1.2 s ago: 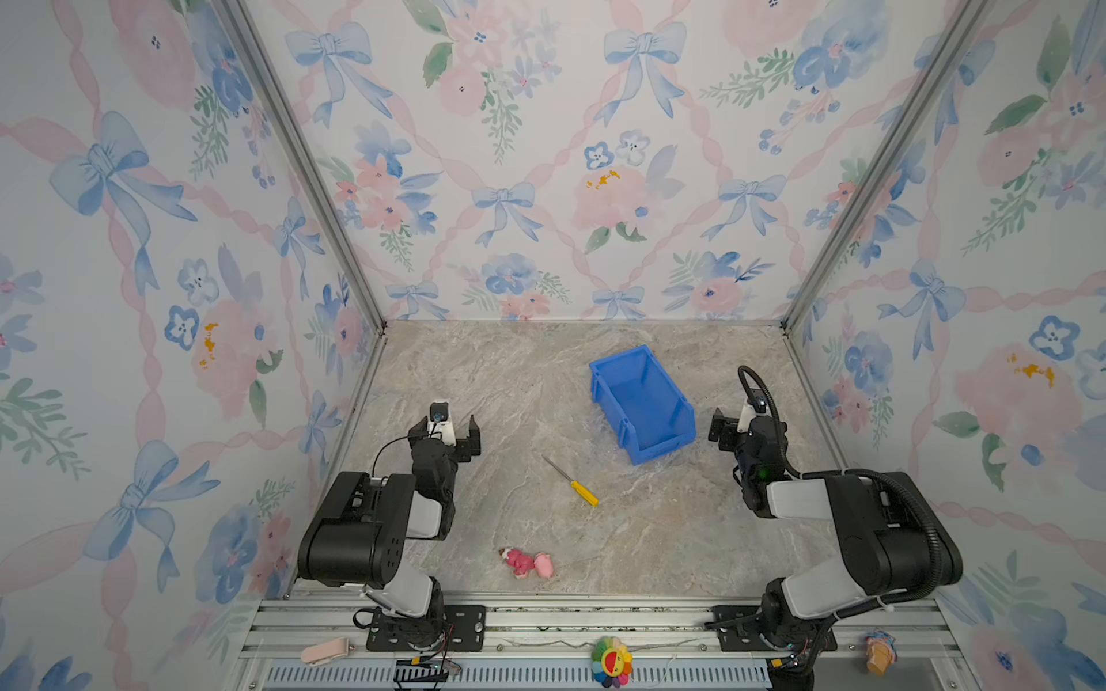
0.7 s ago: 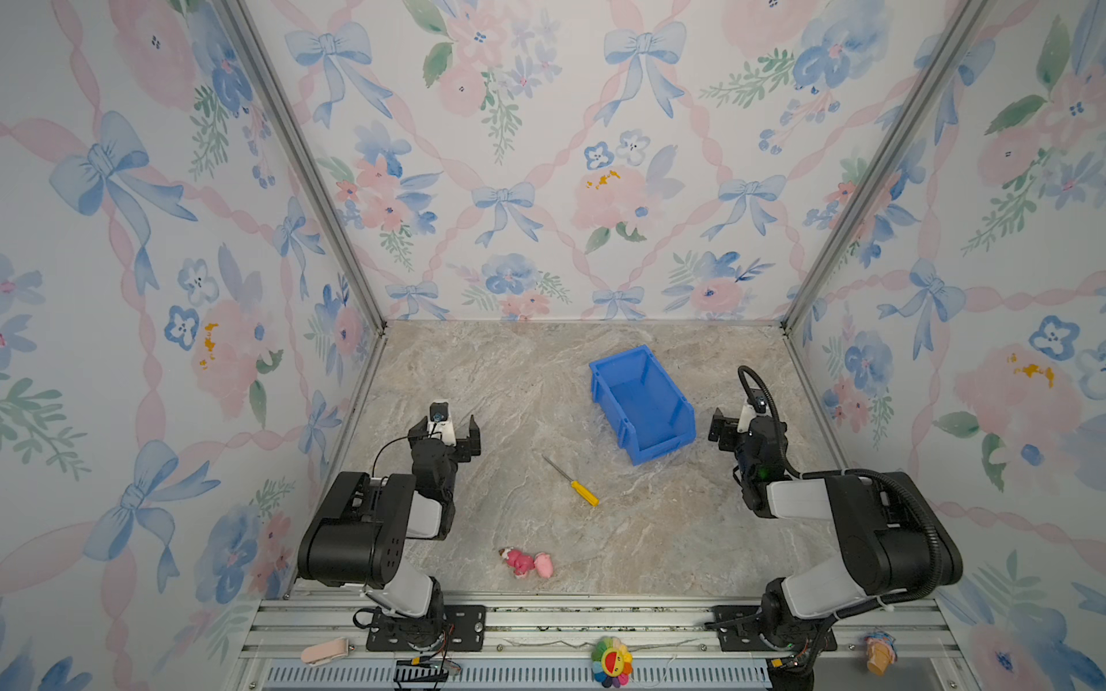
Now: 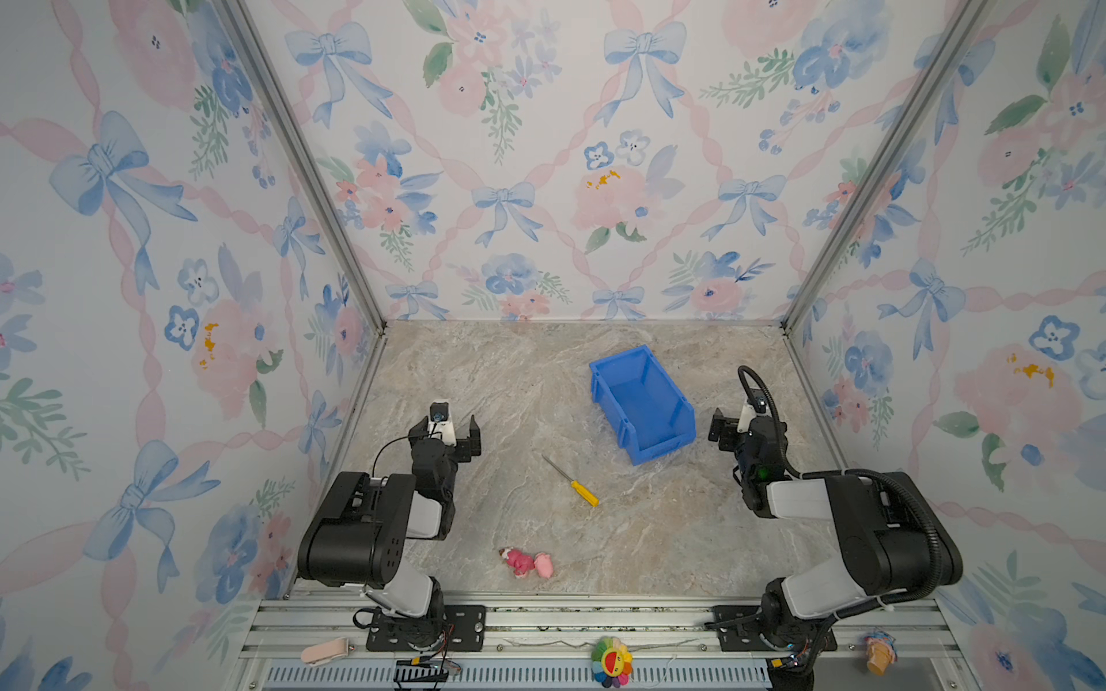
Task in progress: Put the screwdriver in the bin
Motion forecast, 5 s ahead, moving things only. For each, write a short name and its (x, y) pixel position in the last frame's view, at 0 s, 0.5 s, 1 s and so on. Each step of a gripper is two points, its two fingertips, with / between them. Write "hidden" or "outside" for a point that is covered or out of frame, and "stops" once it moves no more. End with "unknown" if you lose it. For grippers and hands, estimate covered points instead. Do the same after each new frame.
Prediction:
robot's left gripper: (431, 419)/(472, 418) (431, 418)/(472, 417) (424, 412)/(466, 407) (438, 405)/(479, 395) (496, 433)/(537, 424) (537, 456)/(573, 444) (558, 476)/(589, 468) (578, 481)/(604, 477) (578, 490)/(597, 488) (584, 495)/(588, 494) (591, 468)/(595, 467)
robot's right gripper: (719, 410)/(760, 414) (718, 412)/(759, 415) (713, 395)/(758, 396) (689, 391)/(737, 389) (664, 394)/(708, 386) (661, 415)/(704, 406) (677, 411)/(720, 402) (681, 411)/(724, 403) (683, 410)/(727, 403) (685, 410)/(728, 403) (691, 414)/(735, 409)

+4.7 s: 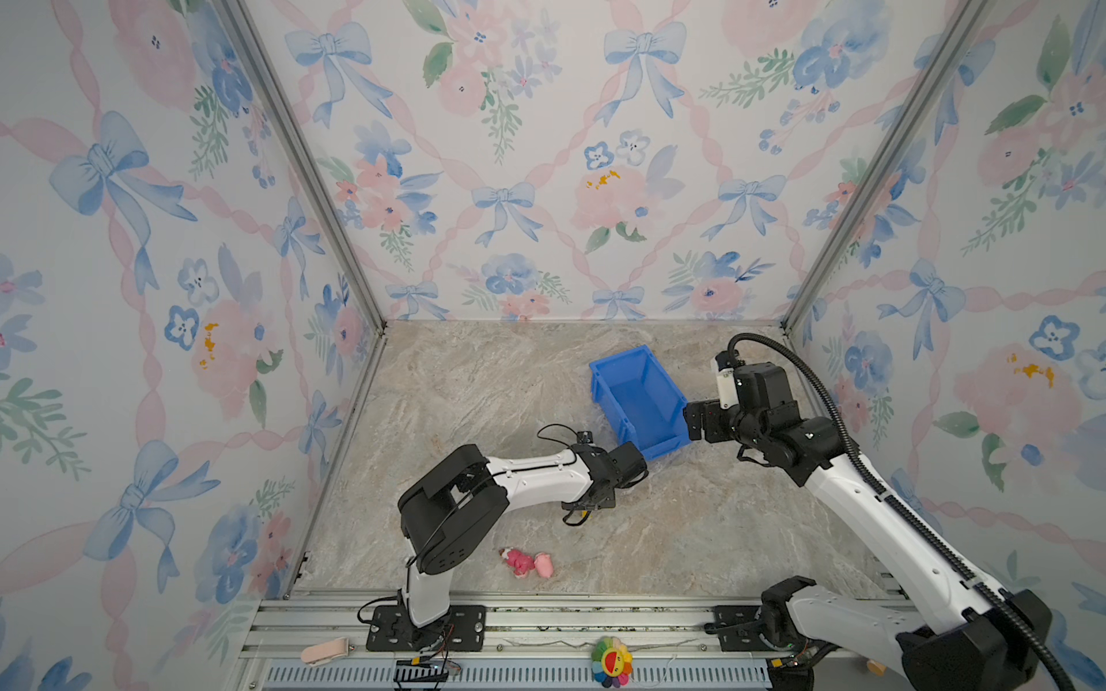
yellow-handled screwdriver: (588, 496) hidden hidden hidden hidden hidden hidden hidden (631, 434) stops
robot's left gripper: (583, 495)/(587, 494) (603, 437)/(607, 436) (639, 401)/(643, 400) (642, 403)/(646, 402) (639, 403)/(643, 402) (636, 403)/(646, 401) (635, 398)/(647, 396) (544, 383)/(590, 378) (405, 450)/(449, 433) (412, 453)/(455, 442) (418, 432)/(460, 423)
robot's right gripper: (686, 411)/(730, 405) (694, 415)/(738, 411) (698, 416)/(743, 414) (699, 416)/(743, 414) (699, 416)/(744, 414) (700, 416)/(744, 414) (703, 416)/(749, 415) (719, 421)/(765, 425) (752, 448)/(797, 466) (740, 434)/(782, 447) (730, 410)/(771, 420)

